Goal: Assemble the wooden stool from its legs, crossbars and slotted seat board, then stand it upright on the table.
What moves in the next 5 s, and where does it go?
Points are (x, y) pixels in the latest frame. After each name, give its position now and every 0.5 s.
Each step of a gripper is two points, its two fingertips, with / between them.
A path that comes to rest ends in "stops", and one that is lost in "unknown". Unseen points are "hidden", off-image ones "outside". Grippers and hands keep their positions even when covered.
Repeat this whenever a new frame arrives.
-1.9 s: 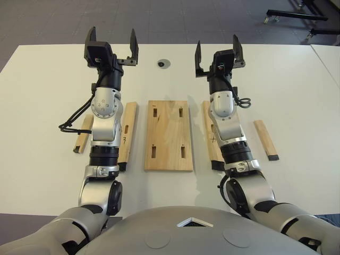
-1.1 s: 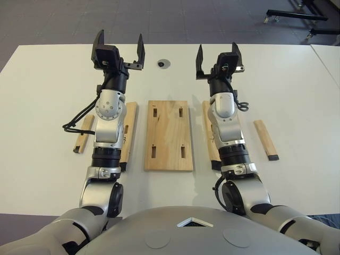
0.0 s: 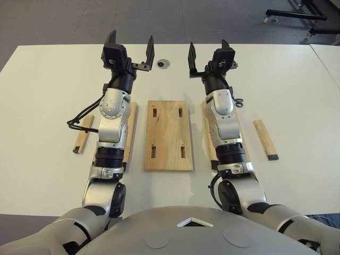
short wooden crossbar: (266, 140) hidden (266, 140) (266, 140) (265, 140) (268, 144) (255, 100) (205, 45) (167, 34) (155, 45) (153, 52)
left gripper: (115, 30)/(152, 36) (79, 39)/(117, 37) (71, 53)/(110, 47) (65, 62)/(105, 53) (72, 62)/(111, 54) (75, 58)/(115, 50) (79, 50)/(120, 45) (99, 43)/(133, 40) (146, 46)/(171, 50) (151, 50)/(169, 43) (150, 53)/(165, 46)
right gripper: (191, 42)/(223, 39) (208, 35)/(242, 25) (238, 97)/(268, 89) (254, 134)/(281, 130) (253, 141)/(273, 138) (262, 150)/(275, 149) (251, 109)/(262, 109) (203, 62)/(214, 59) (169, 56)/(180, 48) (161, 68)/(170, 56) (159, 72)/(167, 62)

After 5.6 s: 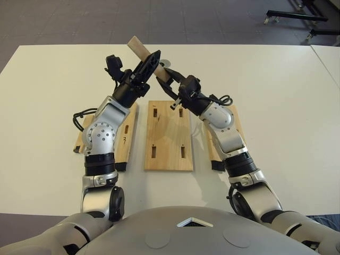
short wooden crossbar: (150, 61) (149, 62) (151, 64) (122, 66) (95, 86) (88, 108) (91, 117) (92, 117) (94, 117) (97, 117) (97, 117)
left gripper: (148, 57)/(160, 50) (147, 57)/(155, 53) (149, 58)/(157, 53) (119, 61)/(128, 57) (96, 78)/(101, 76) (87, 103)/(93, 100) (89, 112)/(95, 109) (91, 112)/(97, 109) (92, 113)/(99, 109) (96, 122)/(109, 120) (82, 94)/(100, 93)
right gripper: (157, 77)/(165, 68) (155, 78)/(163, 69) (158, 87)/(171, 75) (179, 54)/(202, 38) (186, 54)/(211, 44) (184, 62)/(209, 52) stops

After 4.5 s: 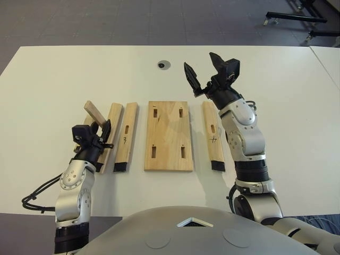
left gripper: (96, 122)/(109, 120) (82, 94)/(100, 93) (68, 67)/(91, 66) (59, 47)/(86, 48) (75, 61)/(100, 63) (61, 57)/(87, 57) (28, 61)/(57, 58) (33, 95)/(62, 94) (66, 118)/(90, 120) (86, 133)/(107, 137) (93, 140)/(113, 144)
right gripper: (184, 62)/(210, 53) (184, 62)/(209, 53) (183, 62)/(208, 53) (181, 62)/(206, 53) (177, 64)/(201, 53) (179, 65)/(204, 54) (184, 66)/(209, 57) (186, 69)/(211, 60) (189, 71)/(214, 62) (190, 73)/(215, 65) (191, 77)/(215, 70)

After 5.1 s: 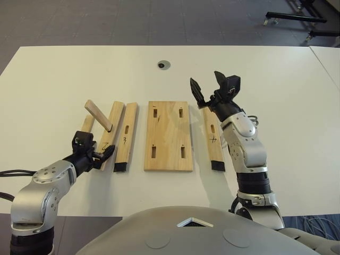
short wooden crossbar: (99, 116) (95, 111) (76, 83) (76, 38) (107, 50) (122, 62) (127, 65) (139, 63) (159, 61) (159, 80) (168, 84)
wooden leg marked 2: (109, 135) (106, 131) (101, 100) (125, 53) (156, 65) (166, 79) (177, 74) (186, 65) (190, 59) (187, 81) (196, 84)
left gripper: (95, 142)/(115, 145) (94, 139)/(109, 141) (91, 114)/(106, 114) (114, 82)/(127, 85) (137, 96)/(148, 105) (146, 105)/(157, 115) (153, 103)/(161, 114) (152, 102)/(159, 113) (138, 100)/(148, 107) (122, 85)/(132, 91) (119, 82)/(128, 86)
right gripper: (191, 78)/(215, 71) (190, 76)/(214, 69) (195, 66)/(217, 62) (195, 48)/(200, 50) (173, 43)/(171, 49) (168, 38)/(158, 34) (177, 32)/(169, 26) (181, 29)/(178, 21) (178, 39)/(183, 27) (172, 71)/(178, 56) (184, 74)/(188, 60)

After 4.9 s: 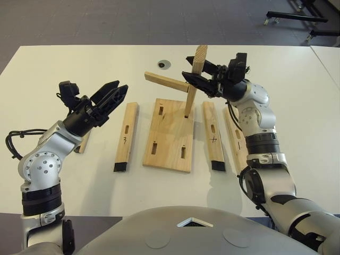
short wooden crossbar: (167, 82) (172, 88) (178, 90) (180, 90) (180, 88) stops
wooden leg marked 2: (195, 82) (202, 89) (209, 94) (211, 95) (210, 92) stops
wooden leg marked 1: (238, 142) (238, 142) (238, 142) (238, 142) (238, 142) (238, 142) (239, 142) (245, 136) (252, 129) (268, 21) (169, 37)
slotted wooden seat board: (171, 135) (168, 138) (168, 140) (167, 143) stops
left gripper: (119, 81)/(128, 86) (118, 84)/(127, 89) (119, 84)/(128, 90) (118, 85)/(128, 90) (114, 86)/(126, 91) (82, 92)/(105, 90) (84, 94)/(110, 93) (88, 92)/(115, 92) (89, 89)/(116, 90) (93, 54)/(116, 62) (121, 45)/(132, 65)
right gripper: (182, 72)/(186, 57) (192, 82)/(195, 68) (198, 99)/(202, 86) (203, 116)/(208, 102) (217, 111)/(222, 91) (221, 106)/(243, 94) (227, 135)/(252, 127) (235, 136)/(256, 131) (244, 127)/(259, 125) (260, 22)/(278, 20) (172, 65)/(184, 39)

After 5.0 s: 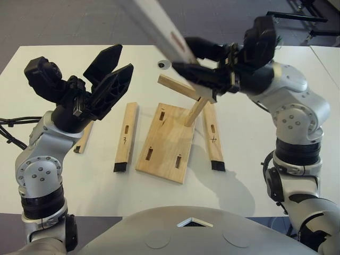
wooden leg marked 1: (169, 37) (163, 57) (158, 76) (152, 96) (158, 100) (162, 102) (154, 98) (123, 83) (117, 82) (124, 91) (132, 94)
left gripper: (121, 45)/(132, 65) (134, 60)/(144, 80) (147, 76)/(156, 96) (160, 92)/(168, 111) (155, 96)/(166, 109) (151, 97)/(164, 107) (144, 93)/(156, 102) (119, 81)/(131, 88) (112, 80)/(126, 88) (118, 89)/(132, 98) (125, 91)/(139, 101)
right gripper: (172, 65)/(184, 39) (168, 86)/(176, 60) (164, 106)/(169, 82) (159, 127)/(161, 104) (171, 121)/(170, 99) (176, 117)/(175, 96) (183, 102)/(185, 84) (229, 29)/(247, 24) (223, 14)/(247, 4) (203, 28)/(227, 11) (203, 37)/(226, 21)

